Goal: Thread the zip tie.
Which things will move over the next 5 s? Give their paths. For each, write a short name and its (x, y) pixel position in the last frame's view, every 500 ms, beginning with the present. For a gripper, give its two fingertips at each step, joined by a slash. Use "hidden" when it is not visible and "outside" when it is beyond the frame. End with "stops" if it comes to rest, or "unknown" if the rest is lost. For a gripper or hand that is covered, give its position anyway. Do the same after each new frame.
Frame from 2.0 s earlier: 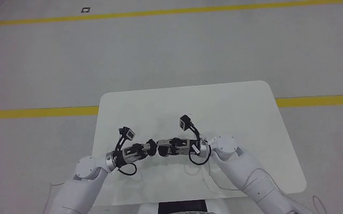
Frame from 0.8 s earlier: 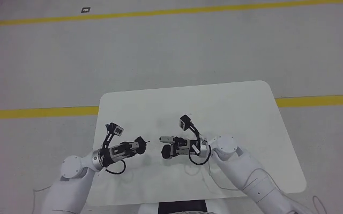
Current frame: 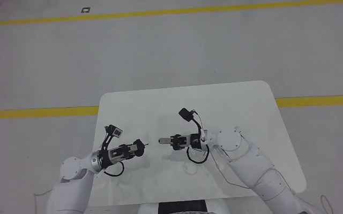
robot's right gripper: (159, 141)/(174, 144) (165, 153)/(186, 145) (171, 159)/(195, 144) (175, 155)/(200, 142) (176, 154)/(201, 140) (176, 154)/(201, 140) (180, 151)/(205, 136) (182, 149)/(207, 135) (194, 145)/(201, 141) (193, 147)/(202, 142) (196, 147)/(201, 144)

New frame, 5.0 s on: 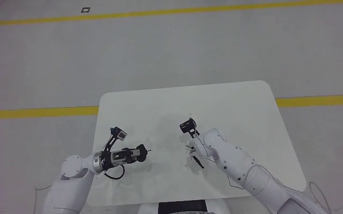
black zip tie: (141, 152) (141, 152) (141, 152) (141, 152) (141, 152) (141, 152) (141, 152) (142, 151) (145, 148) (150, 145) (152, 142)
black zip tie: hidden hidden hidden hidden hidden (196, 141) (194, 132) (190, 124) (184, 122) (176, 126) (173, 126)
robot's left gripper: (147, 151)/(147, 151) (147, 151)/(147, 151) (147, 151)/(147, 151) (147, 151)/(147, 151) (147, 151)/(147, 151) (147, 151)/(147, 151) (147, 151)/(147, 151) (147, 151)/(147, 151) (150, 143)/(150, 143) (157, 143)/(157, 142) (158, 139)/(158, 139)
robot's right gripper: (196, 147)/(201, 144) (196, 148)/(204, 144) (197, 147)/(202, 145) (197, 146)/(202, 144) (199, 144)/(199, 144) (199, 140)/(200, 140) (194, 133)/(195, 133) (191, 129)/(192, 129) (180, 125)/(180, 125) (174, 127)/(174, 127) (172, 125)/(172, 125)

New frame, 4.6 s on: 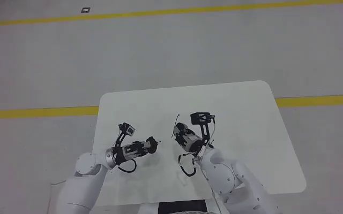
black zip tie: (175, 126) (172, 126) (170, 127) (167, 128) (167, 127) (166, 127) (167, 126) (166, 126) (165, 127) (165, 128) (163, 130)
robot's right gripper: (174, 127)/(174, 127) (171, 127)/(171, 127) (170, 127)/(170, 127) (166, 129)/(166, 129) (166, 128)/(166, 128) (165, 128)/(166, 128) (167, 127)/(167, 127) (166, 127)/(166, 127) (165, 128)/(166, 128) (164, 129)/(165, 129) (163, 131)/(164, 131)

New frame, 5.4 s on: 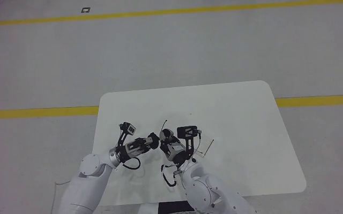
black zip tie: (152, 140) (153, 140) (153, 139) (152, 140) (153, 139) (153, 140) (153, 139) (150, 139) (144, 138) (138, 137) (141, 138)
black zip tie: (161, 130) (162, 132) (162, 131) (162, 134) (164, 134) (163, 135) (163, 135) (160, 133) (153, 131) (146, 129) (148, 130)
robot's left gripper: (158, 138)/(158, 137) (158, 138)/(158, 137) (158, 138)/(158, 137) (158, 138)/(158, 137) (158, 138)/(158, 137) (158, 138)/(158, 137) (158, 138)/(158, 137) (158, 138)/(158, 137) (156, 135)/(156, 135) (144, 136)/(144, 136) (146, 137)/(146, 137)
robot's right gripper: (161, 132)/(161, 132) (162, 134)/(163, 134) (162, 134)/(163, 134) (158, 133)/(169, 131) (162, 128)/(166, 127) (163, 129)/(164, 129) (163, 131)/(163, 131) (158, 131)/(176, 129) (159, 135)/(182, 133) (172, 137)/(172, 149) (171, 136)/(166, 151)

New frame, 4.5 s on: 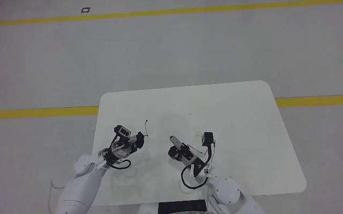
black zip tie: (138, 137) (141, 138) (144, 139) (146, 139) stops
black zip tie: (146, 129) (148, 130) (150, 130) (152, 131) (153, 131) (153, 131) (153, 131) (153, 131) (152, 131) (152, 133) (153, 135)
robot's left gripper: (144, 136)/(144, 136) (146, 137)/(146, 137) (149, 139)/(149, 139) (152, 139)/(152, 139) stops
robot's right gripper: (172, 137)/(172, 149) (171, 136)/(166, 151) (177, 133)/(161, 153) (176, 132)/(158, 152) (175, 131)/(156, 150) (164, 136)/(156, 144) (159, 138)/(154, 143) (158, 138)/(155, 140) (159, 135)/(154, 140) (157, 137)/(157, 137) (162, 135)/(161, 135)

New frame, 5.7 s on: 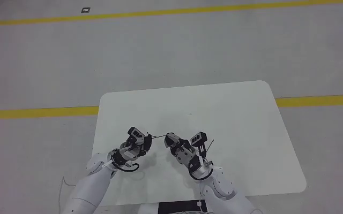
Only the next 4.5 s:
black zip tie: (158, 136) (161, 136) (164, 135) (166, 135) (167, 134) (168, 134) (169, 134) (171, 134) (173, 133) (175, 133)
robot's right gripper: (167, 133)/(167, 133) (171, 133)/(171, 133) (174, 131)/(174, 132) (176, 131)/(176, 131) (177, 131)/(177, 131) (178, 130)/(178, 131) (179, 130)/(179, 130) (182, 129)/(182, 129) (183, 129)/(183, 129) (185, 129)/(185, 129)

